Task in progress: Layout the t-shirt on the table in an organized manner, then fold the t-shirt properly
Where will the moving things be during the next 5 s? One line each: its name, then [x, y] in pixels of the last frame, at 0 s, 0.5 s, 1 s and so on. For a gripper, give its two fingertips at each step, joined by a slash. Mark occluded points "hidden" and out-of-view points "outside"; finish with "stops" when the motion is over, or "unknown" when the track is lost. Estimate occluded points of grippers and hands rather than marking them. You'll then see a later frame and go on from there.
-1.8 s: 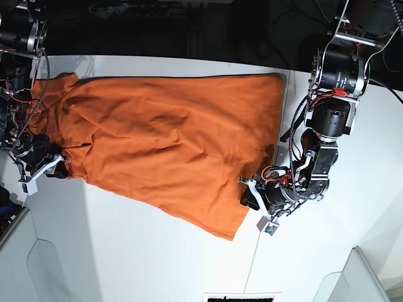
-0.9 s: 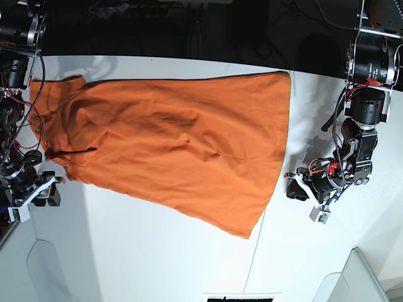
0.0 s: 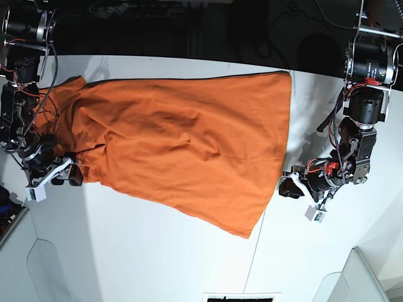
orange t-shirt: [179, 138] [183, 138] [167, 155] [153, 164] [149, 165] [149, 165] [160, 165] [178, 165] [188, 163] [190, 162] [191, 161]
robot's left gripper: [283, 189]/[273, 185] [280, 188]/[271, 184] [280, 186]/[271, 182] [281, 186]/[272, 182] [282, 192]/[273, 188] [216, 214]/[208, 209] [217, 191]/[217, 191] [266, 188]/[265, 187] [263, 203]/[261, 201] [153, 153]/[145, 144] [119, 117]/[112, 107]
robot's right gripper: [77, 188]/[61, 186] [103, 183]/[87, 184] [75, 212]/[74, 212] [73, 229]/[49, 227] [43, 174]/[23, 166] [28, 161]/[21, 157] [33, 144]/[33, 144] [45, 102]/[45, 102] [24, 163]/[24, 163] [38, 208]/[38, 208] [97, 195]/[97, 195]

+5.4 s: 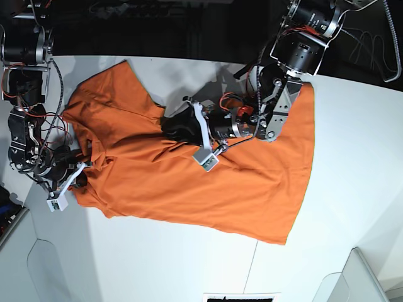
orange t-shirt: [196, 160] [195, 163] [194, 160] [192, 160] [190, 160] [184, 158] [179, 157] [179, 157] [177, 156] [174, 155] [173, 154]
robot's left gripper: [173, 129]/[166, 122] [189, 128]/[182, 121] [170, 123]/[163, 110] [159, 124]/[152, 111] [164, 120]/[156, 107] [163, 111]/[155, 98] [174, 143]/[165, 131] [239, 170]/[229, 161] [250, 139]/[240, 132] [245, 135]/[235, 127] [264, 158]/[253, 150]
robot's right gripper: [82, 189]/[82, 189] [41, 203]/[41, 203] [25, 202]/[17, 196] [81, 201]/[68, 197] [73, 216]/[73, 216] [54, 231]/[32, 226] [75, 200]/[57, 193] [84, 181]/[84, 181] [62, 154]/[62, 154] [33, 165]/[33, 165] [72, 159]/[72, 159]

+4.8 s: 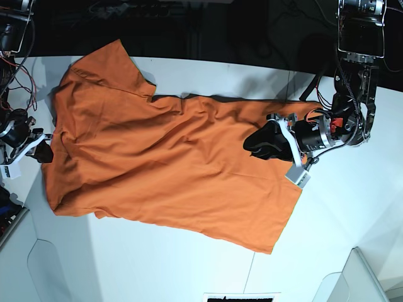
orange t-shirt: [174, 155] [170, 152] [147, 142] [147, 142] [147, 142] [147, 142] [147, 142] [146, 141] [144, 140] [145, 141] [144, 146]
robot's left gripper: [250, 153]/[240, 144] [269, 144]/[259, 136] [285, 144]/[275, 138] [289, 122]/[280, 116] [297, 113]/[283, 104] [301, 114]/[285, 104] [299, 105]/[283, 94] [294, 98]/[287, 94] [288, 107]/[287, 107] [294, 106]/[281, 93] [284, 100]/[270, 89]
robot's right gripper: [47, 167]/[47, 167] [73, 138]/[73, 138] [42, 139]/[42, 139] [5, 132]/outside [13, 68]/[1, 66] [32, 70]/[19, 69] [40, 73]/[28, 71] [36, 67]/[35, 67] [24, 79]/[23, 79] [20, 97]/[19, 97] [20, 97]/[19, 97]

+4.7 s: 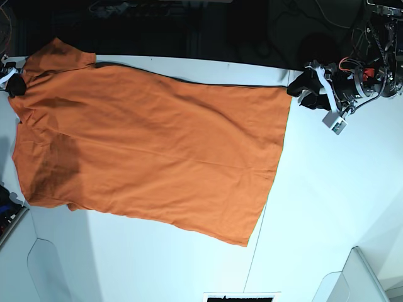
orange t-shirt: [145, 141] [143, 150] [141, 159] [140, 157] [140, 157] [140, 157] [139, 156] [138, 153] [141, 156] [145, 167] [144, 170]
robot's left gripper: [299, 104]/[284, 91] [277, 94]/[276, 94] [283, 143]/[282, 142] [281, 136]/[279, 136] [280, 137]/[279, 136] [280, 137]/[279, 136] [274, 133]/[273, 132] [275, 124]/[274, 123] [287, 141]/[286, 140] [294, 159]/[293, 158] [284, 155]/[274, 150]
robot's right gripper: [20, 97]/[19, 97] [20, 98]/[19, 98] [12, 118]/[12, 118] [16, 109]/[6, 107] [27, 79]/[18, 76] [37, 91]/[34, 90] [42, 82]/[42, 82] [36, 71]/[35, 71] [27, 105]/[26, 105] [20, 132]/[20, 132] [28, 135]/[27, 134]

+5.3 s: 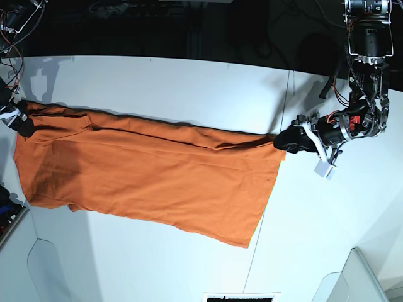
orange t-shirt: [142, 169] [142, 169] [142, 169] [141, 169] [148, 145] [148, 127] [149, 124] [151, 124] [153, 124] stops
robot's left gripper: [282, 151]/[273, 147] [295, 155]/[281, 148] [286, 156]/[270, 151] [267, 155]/[252, 151] [272, 123]/[270, 123] [269, 95]/[267, 93] [289, 114]/[277, 106] [295, 147]/[279, 135] [299, 183]/[280, 176] [281, 203]/[262, 202] [261, 200]/[254, 199]
robot's right gripper: [26, 138]/[20, 134] [7, 128]/outside [18, 121]/[9, 110] [26, 124]/[23, 120] [25, 107]/[24, 106] [16, 88]/[16, 87] [2, 98]/outside outside [31, 185]/[23, 179] [46, 181]/[38, 175] [48, 180]/[40, 174]

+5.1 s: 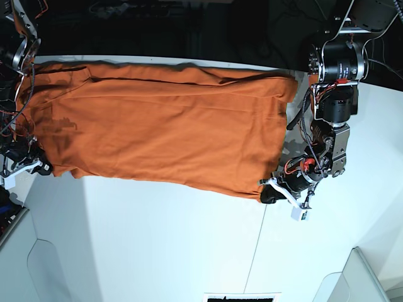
orange t-shirt: [155, 124] [155, 120] [156, 104] [157, 101] [157, 101] [157, 101] [157, 100] [156, 100] [156, 100] [168, 109] [186, 115]
robot's left gripper: [258, 197]/[257, 197] [263, 198]/[262, 198] [288, 164]/[288, 163] [284, 127]/[284, 127] [284, 124]/[277, 119] [303, 119]/[296, 116] [294, 118]/[283, 117] [281, 103]/[268, 97] [270, 101]/[269, 101] [288, 126]/[286, 125] [320, 138]/[318, 137]
robot's right gripper: [47, 177]/[43, 175] [42, 184]/[42, 184] [25, 151]/[24, 151] [22, 124]/[22, 124] [17, 136]/[8, 134] [29, 139]/[20, 137] [57, 121]/[49, 118] [57, 121]/[49, 118] [57, 122]/[49, 119] [63, 125]/[55, 121] [78, 140]/[69, 138]

